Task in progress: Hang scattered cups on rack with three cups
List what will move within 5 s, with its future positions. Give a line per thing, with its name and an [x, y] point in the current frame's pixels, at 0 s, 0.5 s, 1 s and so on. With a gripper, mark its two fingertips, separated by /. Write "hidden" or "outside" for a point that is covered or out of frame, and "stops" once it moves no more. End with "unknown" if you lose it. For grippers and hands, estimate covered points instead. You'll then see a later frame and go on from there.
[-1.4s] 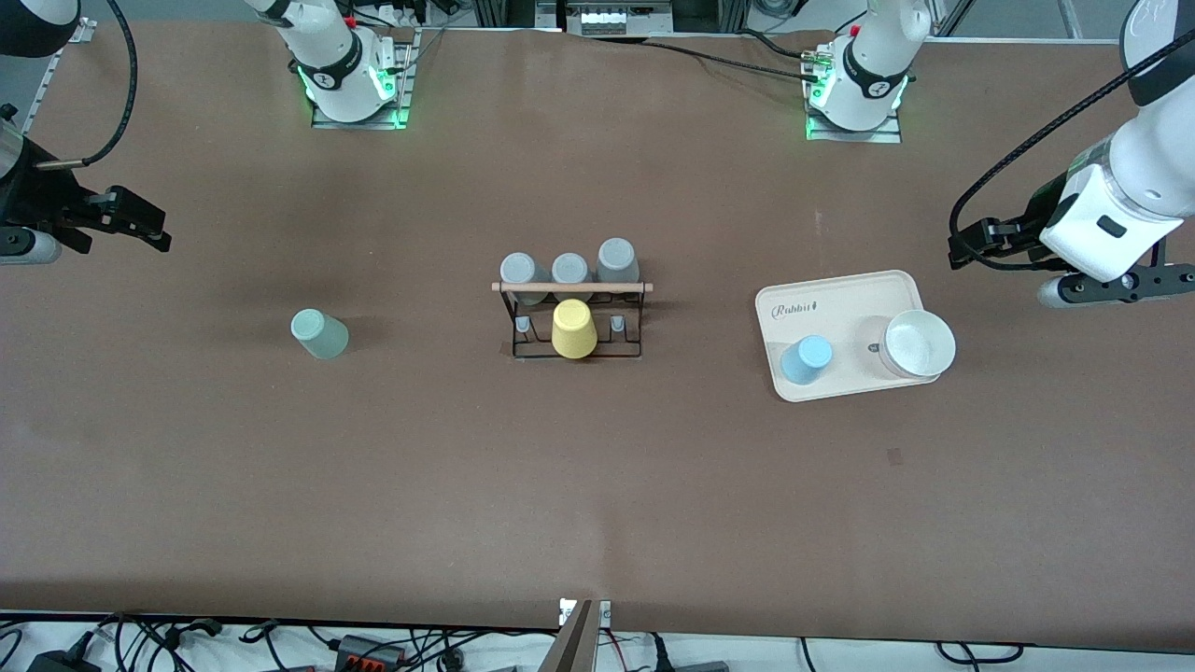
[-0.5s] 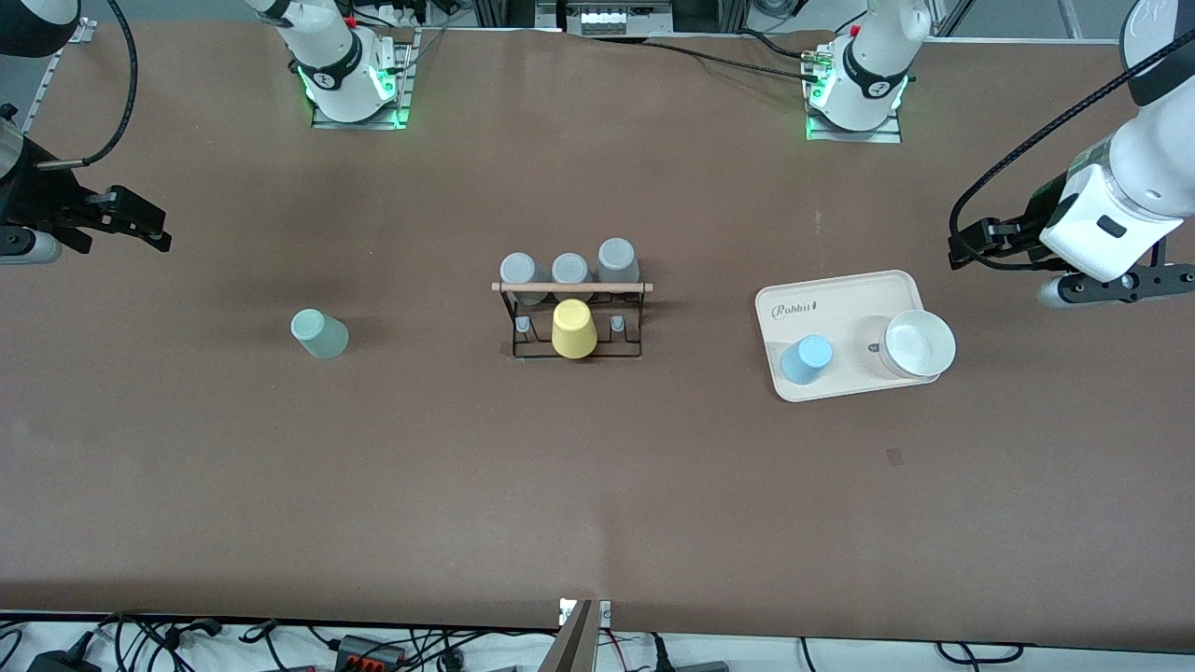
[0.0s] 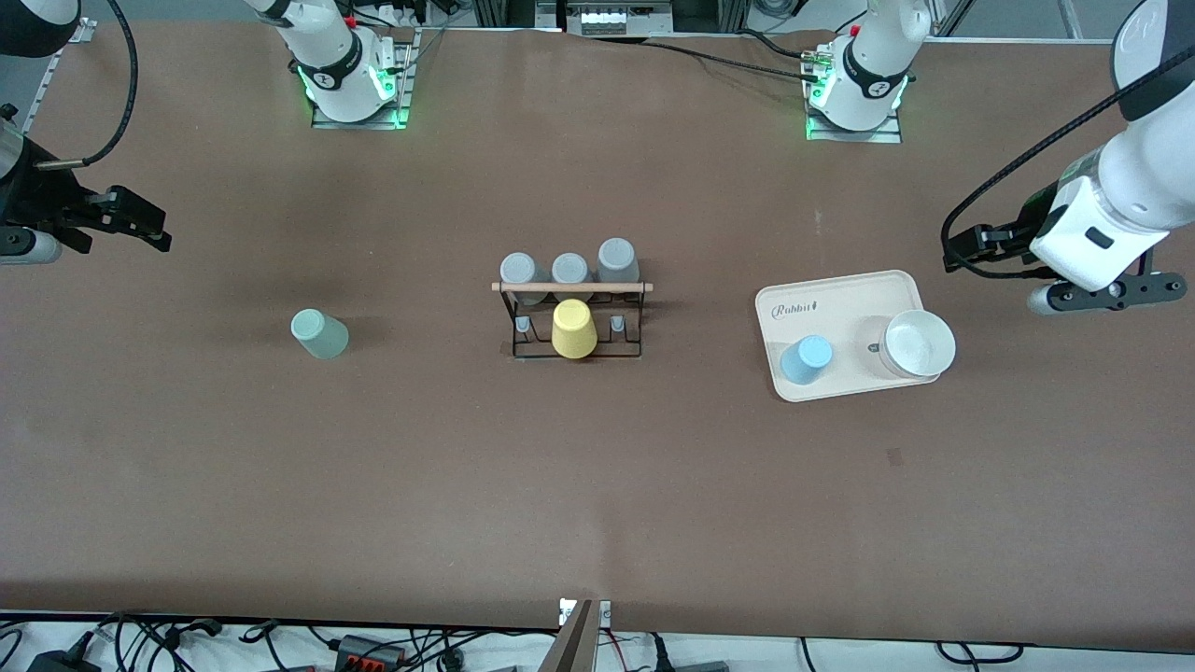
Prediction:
light blue cup: [807, 360] [807, 360] [807, 360] [807, 360] [807, 360] [805, 360] [782, 353] [704, 319] [634, 306] [626, 309] [620, 313]
robot's left gripper: [948, 265]/[1018, 258] [908, 277]/[975, 273] [813, 343]/[867, 344] [799, 348]/[849, 348] [783, 353]/[831, 355] [788, 355]/[822, 356] [767, 347]/[802, 349] [689, 316]/[727, 310] [620, 310]/[655, 294] [593, 304]/[627, 288] [600, 313]/[635, 299]
robot's right gripper: [92, 246]/[165, 245] [92, 247]/[165, 245] [93, 247]/[166, 246] [93, 247]/[166, 246] [92, 247]/[165, 246] [92, 247]/[165, 246] [93, 247]/[165, 246] [95, 251]/[167, 250] [115, 265]/[184, 264] [173, 300]/[235, 297] [216, 326]/[274, 322]

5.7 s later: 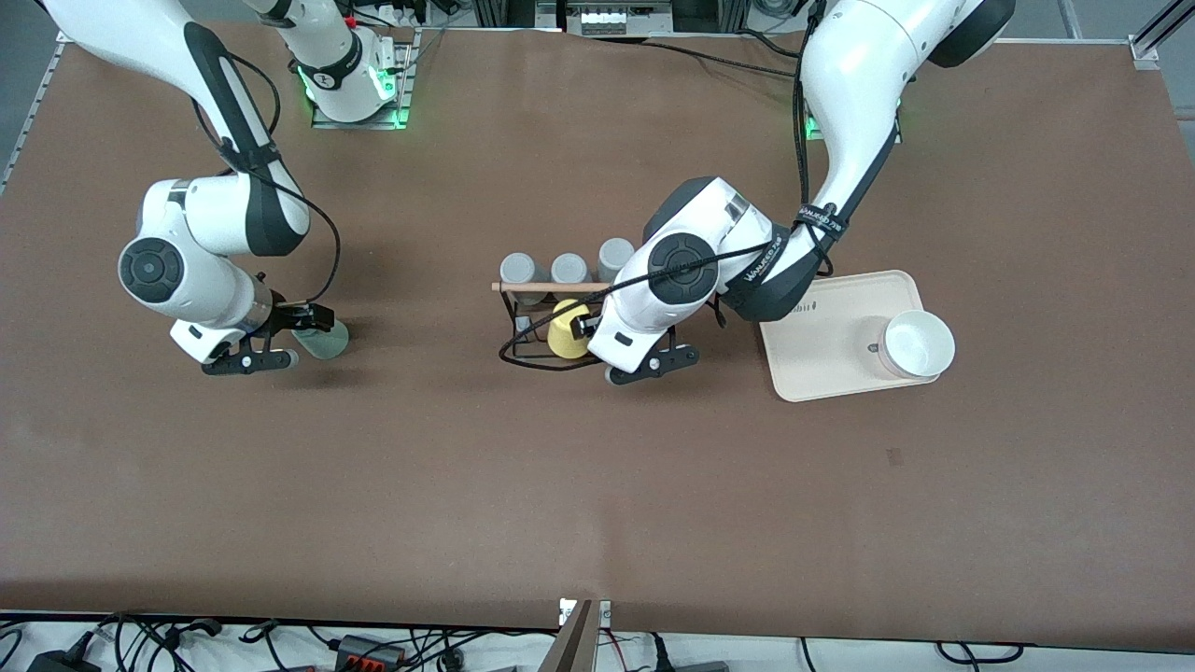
mint green cup: [319, 334] [319, 334] [319, 334] [315, 338] [345, 341] [424, 337] [495, 322] [511, 325] [520, 331] [524, 337] [527, 338]
robot's left gripper: [589, 331]/[635, 319] [681, 358]/[741, 338] [846, 318]/[912, 304] [823, 273]/[889, 262] [890, 273]/[957, 268] [911, 282]/[980, 277] [919, 280]/[989, 275] stops
robot's right gripper: [272, 331]/[323, 327] [284, 333]/[334, 328] [288, 331]/[337, 327] [295, 331]/[329, 328] [298, 341]/[337, 335] [397, 326]/[438, 324] [472, 304]/[512, 307] [486, 312]/[526, 315] [492, 319]/[530, 322] [497, 326]/[534, 331] [481, 329]/[535, 339]

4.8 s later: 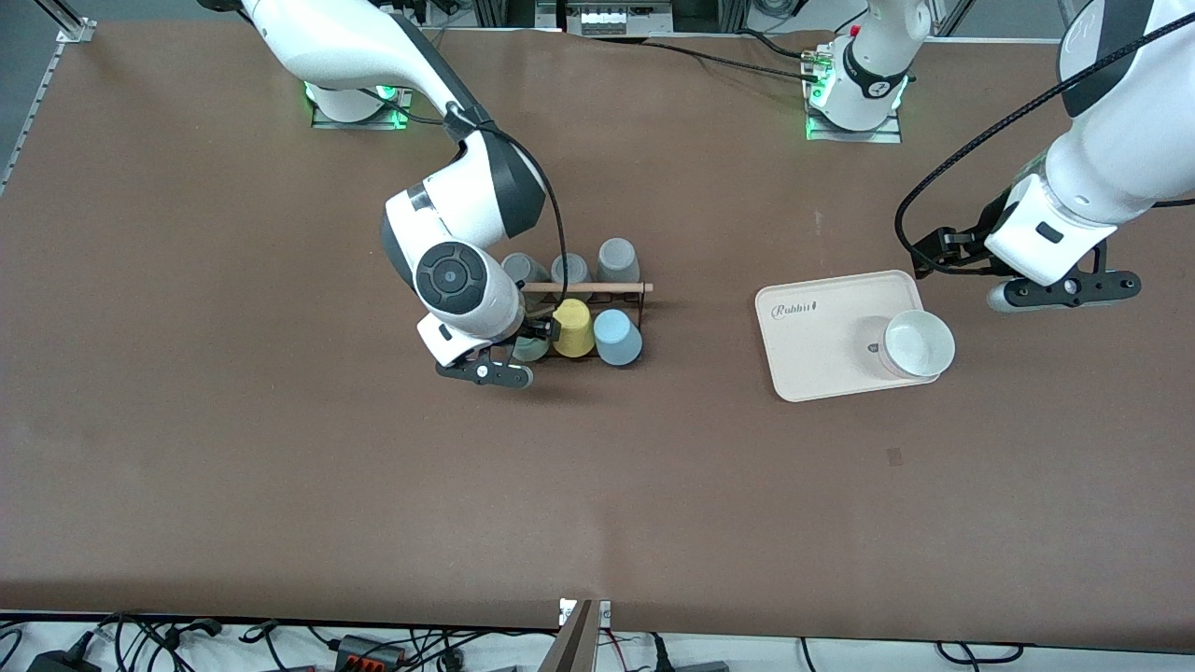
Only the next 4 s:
robot's right gripper: [488, 326]/[539, 334] [427, 340]/[485, 355] [240, 368]/[303, 377] [92, 345]/[165, 348] [56, 319]/[136, 318] [89, 286]/[162, 285] [93, 281]/[166, 280] [87, 280]/[161, 280] [93, 272]/[166, 271]

